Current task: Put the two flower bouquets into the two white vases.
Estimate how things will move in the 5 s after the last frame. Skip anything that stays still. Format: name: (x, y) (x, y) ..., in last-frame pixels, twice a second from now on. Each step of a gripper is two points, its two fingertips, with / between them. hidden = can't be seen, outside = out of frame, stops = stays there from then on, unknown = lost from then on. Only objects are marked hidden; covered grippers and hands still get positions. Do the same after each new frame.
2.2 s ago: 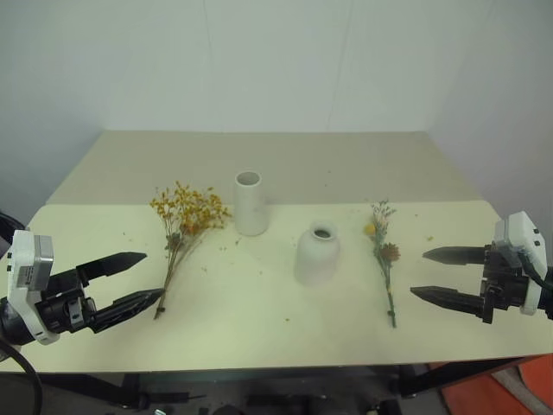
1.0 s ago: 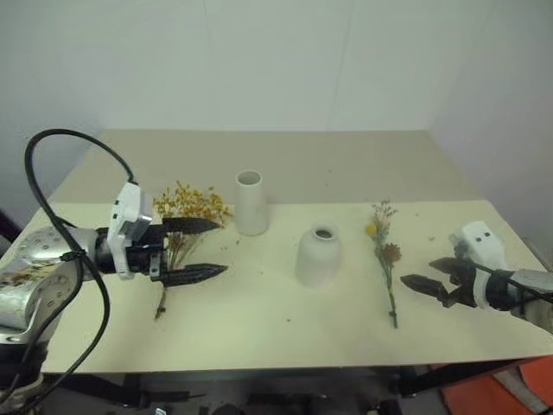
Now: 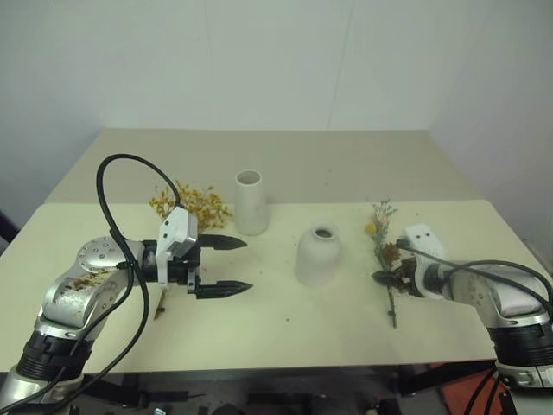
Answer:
mixed bouquet with pine cone: (384, 256) (381, 254) (404, 151) (396, 122) (377, 118) (355, 137) (347, 166) (345, 178) (346, 179) (349, 179) (352, 180)
left gripper: (248, 245)/(253, 285) (243, 243)/(250, 284) (234, 239)/(241, 279) (230, 236)/(238, 276) (228, 234)/(236, 274) (226, 232)/(233, 272) (226, 232)/(233, 272) (225, 232)/(233, 272) (213, 236)/(225, 269) (194, 243)/(213, 264) (175, 250)/(201, 259)
right gripper: (401, 270)/(372, 276) (392, 267)/(385, 269) (403, 181)/(398, 182) (385, 160)/(380, 161) (359, 161)/(354, 162) (339, 172)/(333, 174) (344, 184)/(324, 191) (364, 198)/(336, 213) (361, 211)/(337, 232) (341, 218)/(323, 247) (320, 226)/(309, 261)

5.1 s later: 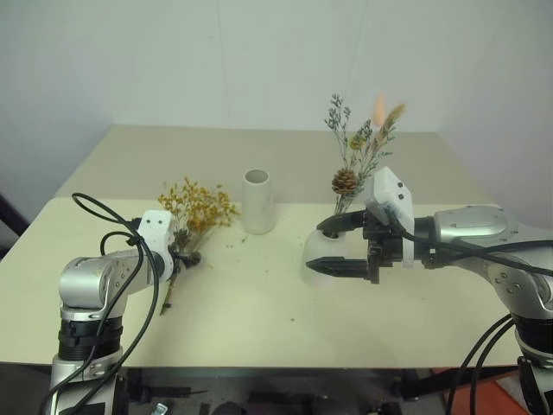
yellow flower bouquet: (190, 234) (191, 233) (146, 131) (143, 50) (189, 48) (218, 64) (234, 86) (252, 123) (264, 147) stops
left gripper: (171, 252)/(199, 258) (178, 251)/(188, 254) (155, 157)/(161, 159) (166, 82)/(171, 82) (209, 77)/(213, 78) (235, 93)/(239, 94) (246, 117)/(251, 119) (241, 145)/(255, 150) (223, 166)/(245, 176) (185, 180)/(206, 205) (158, 193)/(179, 228)
right gripper: (316, 227)/(306, 264) (319, 227)/(307, 262) (319, 223)/(304, 259) (317, 215)/(294, 252) (325, 220)/(297, 255) (329, 228)/(299, 261) (343, 229)/(311, 261) (349, 227)/(315, 258) (351, 225)/(317, 255) (396, 228)/(364, 260) (437, 233)/(410, 267)

